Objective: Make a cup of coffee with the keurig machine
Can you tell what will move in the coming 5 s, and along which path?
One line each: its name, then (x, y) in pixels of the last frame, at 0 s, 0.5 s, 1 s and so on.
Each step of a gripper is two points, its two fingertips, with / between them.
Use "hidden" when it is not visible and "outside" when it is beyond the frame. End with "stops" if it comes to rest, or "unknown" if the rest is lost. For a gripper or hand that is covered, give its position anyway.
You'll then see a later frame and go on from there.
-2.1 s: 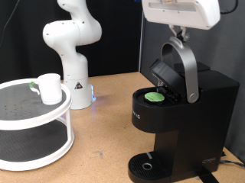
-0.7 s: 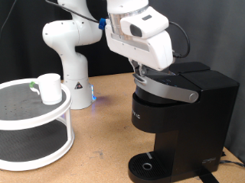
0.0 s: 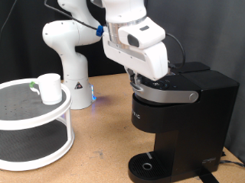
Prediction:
white robot gripper: (137, 83)/(134, 82) (132, 93)/(129, 91) (132, 95)/(129, 93) (132, 88)/(130, 86) (132, 75)/(129, 73) (132, 65)/(130, 64) (128, 60)/(126, 59) (118, 59)/(119, 57) (105, 54)/(107, 51) (97, 51)/(100, 48) (90, 49)/(92, 46)

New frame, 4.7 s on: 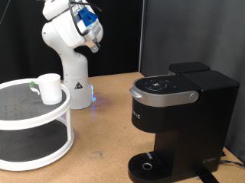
white robot gripper: (96, 51)/(98, 48) (86, 47)/(88, 44) (77, 43)/(79, 40) (63, 37)/(65, 34) (49, 37)/(51, 34) (30, 38)/(32, 35) (22, 40)/(24, 38) (24, 52)/(27, 49) (26, 66)/(31, 60) (28, 77)/(35, 69) (28, 82)/(37, 73)

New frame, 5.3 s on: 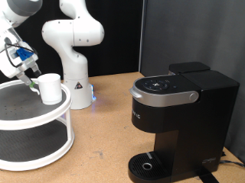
white mug with green-taped handle: (49, 89) (49, 89) (49, 89) (51, 88) (53, 84) (55, 73) (62, 68) (78, 74) (90, 84) (95, 99) (100, 114)
white robot gripper: (30, 84)/(39, 75) (32, 90)/(41, 80) (36, 90)/(43, 81) (38, 89)/(42, 83) (40, 84)/(42, 80) (42, 73)/(44, 69) (49, 68)/(50, 65) (63, 73)/(65, 70) (75, 83)/(77, 80) (81, 98)/(83, 94) (86, 112)/(88, 108)

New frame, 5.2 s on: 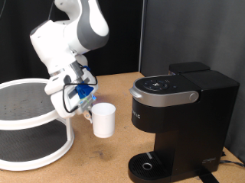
white mug with green-taped handle: (102, 120) (102, 130) (105, 136) (117, 141) (127, 143) (136, 145) (144, 148) (145, 151) stops
white robot gripper: (88, 118)/(91, 114) (88, 128)/(91, 124) (91, 133)/(94, 130) (103, 138)/(106, 134) (113, 141)/(115, 137) (123, 143)/(125, 139) (130, 146)/(133, 140) (127, 149)/(133, 136) (114, 148)/(123, 131) (101, 139)/(111, 122) (99, 134)/(109, 117)

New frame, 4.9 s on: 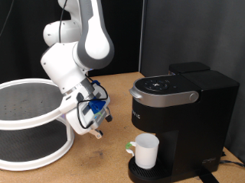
white robot gripper: (100, 137)/(110, 120) (94, 122)/(105, 105) (93, 101)/(105, 86) (95, 78)/(106, 65) (96, 57)/(108, 46) (103, 42)/(117, 32) (126, 34)/(129, 31) (137, 30)/(136, 29) (151, 21)/(144, 29) (165, 28)/(150, 30) (169, 46)/(152, 44)

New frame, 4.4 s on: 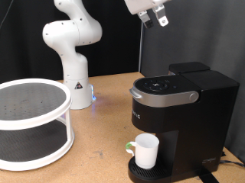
white robot gripper: (165, 25)/(150, 27) (168, 42)/(152, 41) (171, 60)/(153, 55) (164, 69)/(153, 65) (158, 75)/(154, 73) (156, 82)/(153, 80) (156, 86)/(153, 84) (157, 87)/(154, 85) stops

